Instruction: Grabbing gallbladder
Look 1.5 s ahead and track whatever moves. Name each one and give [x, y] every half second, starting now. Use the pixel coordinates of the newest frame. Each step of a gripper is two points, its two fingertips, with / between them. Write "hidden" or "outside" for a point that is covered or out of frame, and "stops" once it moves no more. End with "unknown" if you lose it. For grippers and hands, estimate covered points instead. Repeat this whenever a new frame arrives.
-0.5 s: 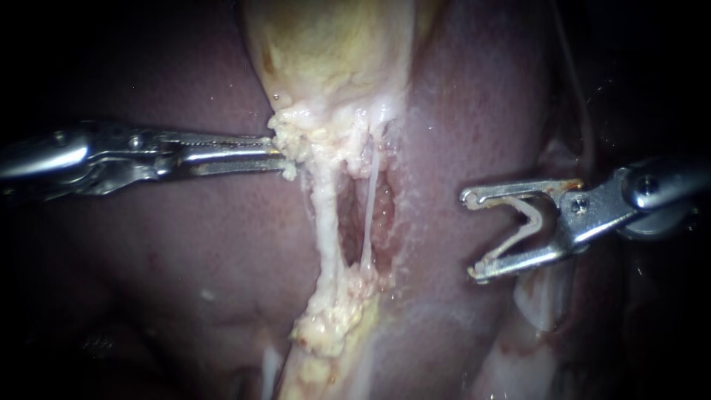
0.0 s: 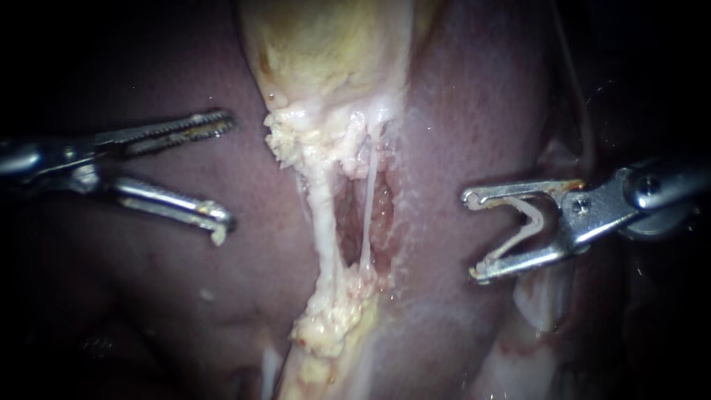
yellowish gallbladder: [331, 69] [331, 69] [349, 64] [322, 60]
left gripper: [231, 119]/[230, 223] [276, 91]/[282, 193] [314, 117]/[317, 131] [266, 98]/[267, 113]

